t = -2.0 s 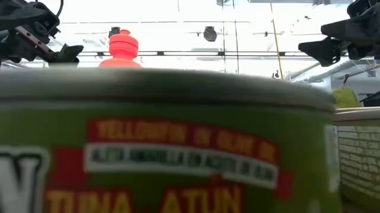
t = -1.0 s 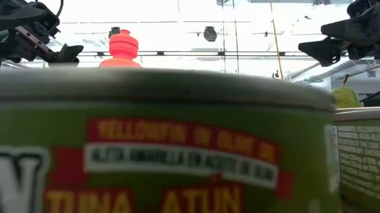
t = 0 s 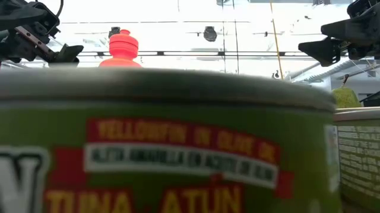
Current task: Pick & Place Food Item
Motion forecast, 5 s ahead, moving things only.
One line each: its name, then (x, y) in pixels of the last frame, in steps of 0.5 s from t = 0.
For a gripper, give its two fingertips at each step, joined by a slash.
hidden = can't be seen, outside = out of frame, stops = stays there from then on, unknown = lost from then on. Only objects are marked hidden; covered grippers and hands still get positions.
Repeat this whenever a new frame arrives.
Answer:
red plastic bottle: (120, 83) (120, 83) (120, 83) (120, 83) (120, 83) (120, 83) (120, 83) (120, 83) (120, 83) (120, 83) (129, 69)
robot's left gripper: (82, 49)/(41, 13) (82, 49)/(41, 13) (82, 49)/(41, 13) (82, 49)/(41, 13) (82, 49)/(41, 13) (95, 45)/(64, 27) (99, 38)/(75, 12) (111, 44)/(96, 18) (142, 36)/(127, 15) (138, 61)/(130, 50) (137, 57)/(132, 48)

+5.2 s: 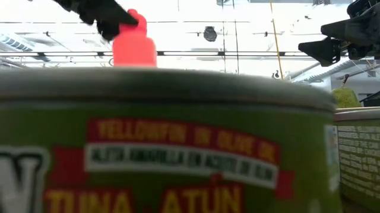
red plastic bottle: (135, 60) (131, 28) hidden hidden hidden hidden hidden hidden hidden hidden hidden
robot's left gripper: (144, 33)/(140, 22) (125, 4)/outside (118, 65)/(127, 63) (120, 91)/(130, 91) (122, 92)/(133, 92) (120, 87)/(132, 88) (114, 66)/(125, 65) (125, 12)/outside outside outside outside

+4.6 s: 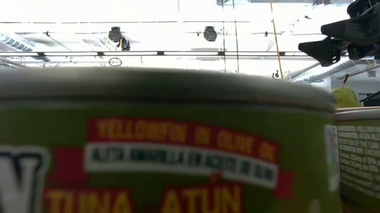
green plastic bottle: hidden hidden hidden hidden (0, 83) hidden hidden hidden (0, 83) (8, 72) hidden

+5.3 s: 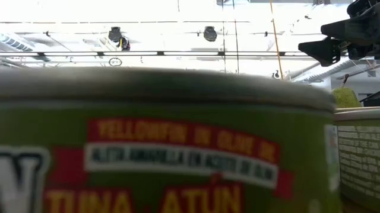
green plastic bottle: hidden hidden hidden hidden hidden (134, 59) (184, 0) (210, 4) (215, 11) (216, 15) (218, 17)
robot's left gripper: outside (101, 56)/(103, 59) (107, 87)/(110, 91) (98, 125)/(103, 132) (94, 138)/(101, 144) (130, 59)/(136, 53) outside (209, 9)/outside (211, 26)/(212, 17) (212, 29)/(213, 20) (211, 30)/(212, 21)
robot's right gripper: (316, 37)/(297, 50) (316, 37)/(297, 50) (316, 37)/(297, 50) (316, 37)/(297, 50) (316, 37)/(297, 50) (316, 37)/(297, 50) (316, 37)/(297, 50) (316, 14)/(298, 37) (297, 12)/(288, 36) outside/(233, 21) (203, 9)/(204, 25)

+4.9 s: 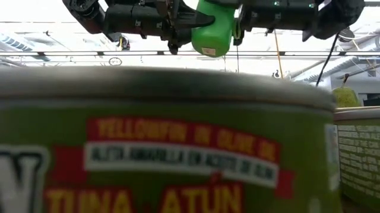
green plastic bottle: (216, 15) (226, 24) (222, 35) (221, 43) (220, 36) (197, 32) (142, 48) (101, 61) hidden hidden hidden
robot's left gripper: (212, 30)/(213, 20) (191, 17)/(191, 5) (215, 3)/outside (222, 13)/outside (227, 9)/outside outside (137, 22)/(145, 20) (93, 41)/(105, 41) (79, 77)/(93, 78) (77, 81)/(96, 81) (83, 61)/(105, 55)
robot's right gripper: (203, 3)/(204, 22) (212, 27)/(212, 32) (206, 41)/(206, 45) (206, 38)/(206, 42) (207, 39)/(207, 44) (230, 7)/(227, 20) outside/(250, 17) (263, 2)/(252, 21) (263, 2)/(252, 21) (262, 3)/(252, 21) (268, 16)/(258, 34)

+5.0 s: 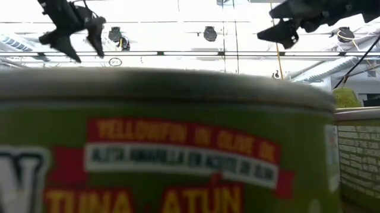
green pear: (346, 111) (346, 111) (340, 112) (337, 112) (321, 92) (274, 67) (242, 65) (233, 63) stops
robot's left gripper: (83, 61)/(105, 55) (121, 24)/(134, 7) (128, 30)/(142, 14) (130, 28)/(144, 12) (135, 27)/(148, 7) (181, 23)/outside (218, 24)/(229, 4) (229, 34)/(242, 12) (237, 34)/(245, 22) (237, 37)/(241, 31) (238, 37)/(239, 36)
robot's right gripper: (268, 16)/(258, 34) (334, 57)/(310, 76) (341, 95)/(316, 105) (344, 117)/(319, 124) (319, 89)/(305, 94) (262, 44)/(257, 47) (229, 58)/(228, 60) (225, 51)/(225, 54) stops

